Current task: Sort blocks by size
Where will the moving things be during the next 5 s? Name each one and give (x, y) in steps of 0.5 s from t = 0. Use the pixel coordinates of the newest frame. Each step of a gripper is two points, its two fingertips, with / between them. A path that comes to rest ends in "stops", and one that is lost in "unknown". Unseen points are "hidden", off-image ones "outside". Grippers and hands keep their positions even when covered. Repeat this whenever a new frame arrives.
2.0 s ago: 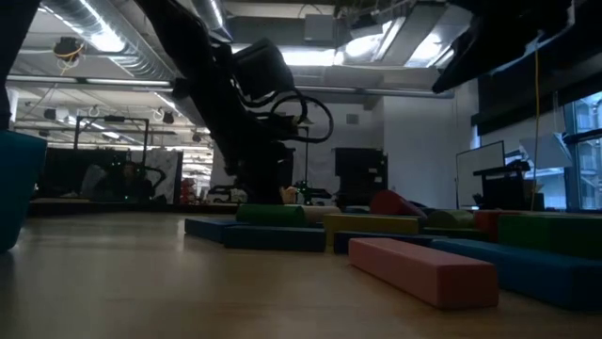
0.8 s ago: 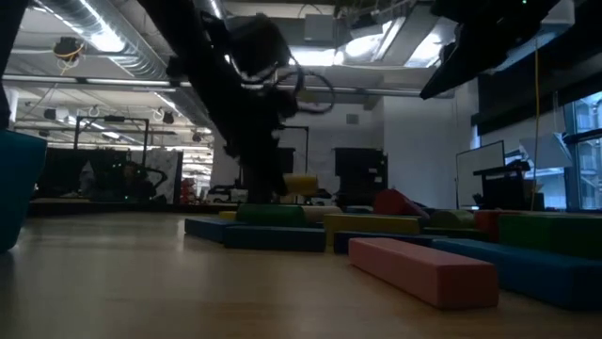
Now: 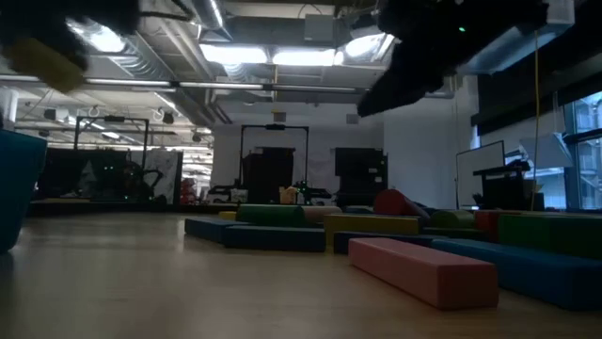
robot's left gripper: (8, 66)/outside outside outside outside outside outside outside outside outside outside outside
robot's right gripper: (357, 106)/(359, 111) (301, 110)/(310, 116) (282, 131)/(293, 138) (251, 134)/(265, 139) (249, 142)/(267, 148) (246, 165)/(264, 170) (232, 180)/(251, 184) (235, 198)/(254, 199) (239, 202)/(258, 202) (242, 206)/(261, 206) (238, 218)/(257, 217)

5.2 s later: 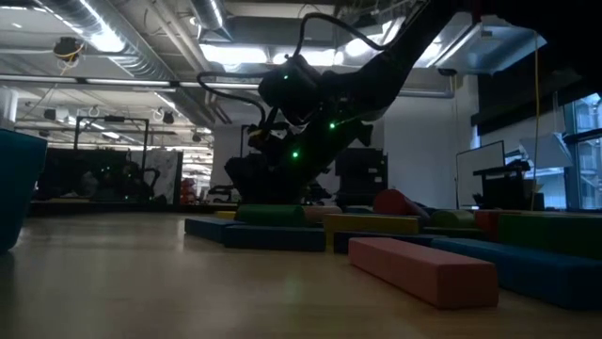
long yellow block: (241, 217) (251, 164) (261, 112) (271, 60) (406, 39) hidden hidden hidden hidden hidden hidden
green cylinder block: (271, 217) (271, 217) (271, 217) (271, 217) (271, 217) (271, 217) (271, 217) (271, 217) (271, 217) (271, 217) (276, 203)
robot's left gripper: outside outside outside (44, 84)/(6, 72) (96, 50)/(73, 15) (186, 50)/(183, 14) (238, 104)/(248, 83) (261, 116)/(277, 102) (294, 120)/(302, 108) (287, 188)/(288, 191) (270, 221)/(265, 227)
robot's right gripper: (240, 216)/(253, 215) (240, 211)/(250, 211) (235, 128)/(243, 134) (280, 41)/(287, 56) (451, 4)/(440, 22) outside outside outside outside outside outside

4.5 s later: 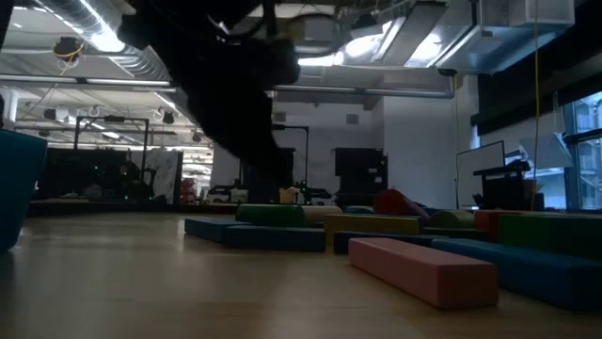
green cylinder block: (271, 217) (276, 203) (280, 190) (285, 177) (122, 63) hidden hidden hidden hidden hidden hidden
red block: (402, 207) (402, 207) (402, 207) (402, 207) (402, 207) (402, 207) (402, 207) (402, 207) (400, 209) (397, 214) (370, 190)
robot's left gripper: (287, 188)/(288, 191) (270, 221)/(265, 227) (270, 233)/(267, 236) (287, 189)/(284, 189) (166, 65)/(154, 39) outside outside outside outside outside outside
robot's right gripper: outside outside (573, 5)/(523, 12) (493, 29)/(462, 33) (469, 41)/(443, 44) (445, 86)/(423, 87) (434, 146)/(414, 144) (427, 167)/(403, 162) (404, 225)/(387, 209) (401, 251)/(386, 238) (365, 213)/(358, 209)

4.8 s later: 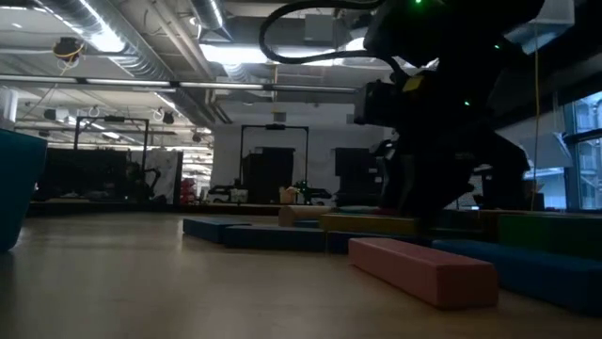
red block: (395, 218) (332, 148) (269, 78) (257, 67) (259, 72) (258, 71) (258, 71) (258, 73) (252, 89) (142, 174) (74, 216)
robot's left gripper: outside outside (8, 46)/(9, 15) (184, 39)/(196, 23) (219, 67)/(228, 57) (239, 57)/(245, 46) (246, 63)/(250, 50) (247, 65)/(250, 59) (246, 67)/(248, 62) (230, 63)/(230, 62) (174, 113)/(174, 111)
robot's right gripper: (387, 238)/(378, 232) (313, 145)/(308, 145) (242, 63)/(243, 69) (241, 65)/(242, 70) (244, 68)/(244, 74) (243, 67)/(244, 73) (243, 67)/(244, 73) (244, 67)/(244, 73) (242, 64)/(244, 74) (244, 66)/(247, 78) (263, 92)/(262, 99)

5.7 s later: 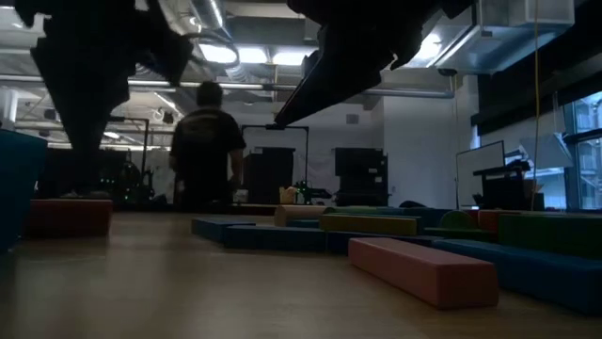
red block: (64, 218) (61, 219) (63, 217) (81, 205) (107, 169) (105, 130) hidden hidden hidden hidden hidden
robot's left gripper: (92, 162)/(87, 160) (86, 202)/(77, 201) (86, 237)/(78, 238) (98, 230)/(91, 231) (141, 189)/(136, 188) (56, 118)/(46, 113) outside outside outside outside outside
robot's right gripper: (283, 115)/(279, 119) (283, 115)/(279, 119) (282, 114)/(278, 118) (282, 114)/(280, 120) (280, 102)/(281, 121) (259, 157)/(264, 167) (264, 192)/(268, 196) (265, 214)/(271, 211) (265, 218)/(272, 217) (265, 224)/(273, 221) (270, 243)/(275, 237)

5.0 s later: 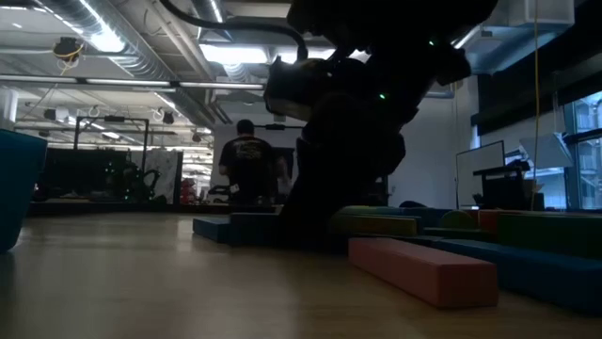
long blue block: (278, 231) (269, 212) (300, 111) (399, 46) hidden hidden hidden hidden hidden hidden hidden
robot's left gripper: outside outside outside outside (181, 48)/(188, 34) (234, 51)/(244, 42) (248, 41)/(262, 25) (311, 78)/(329, 67) (316, 157)/(333, 156) (312, 184)/(328, 187) (303, 210)/(319, 217)
robot's right gripper: (270, 243)/(275, 237) (261, 221)/(262, 220) (298, 116)/(297, 119) (402, 32)/(395, 42) outside outside outside outside outside outside outside

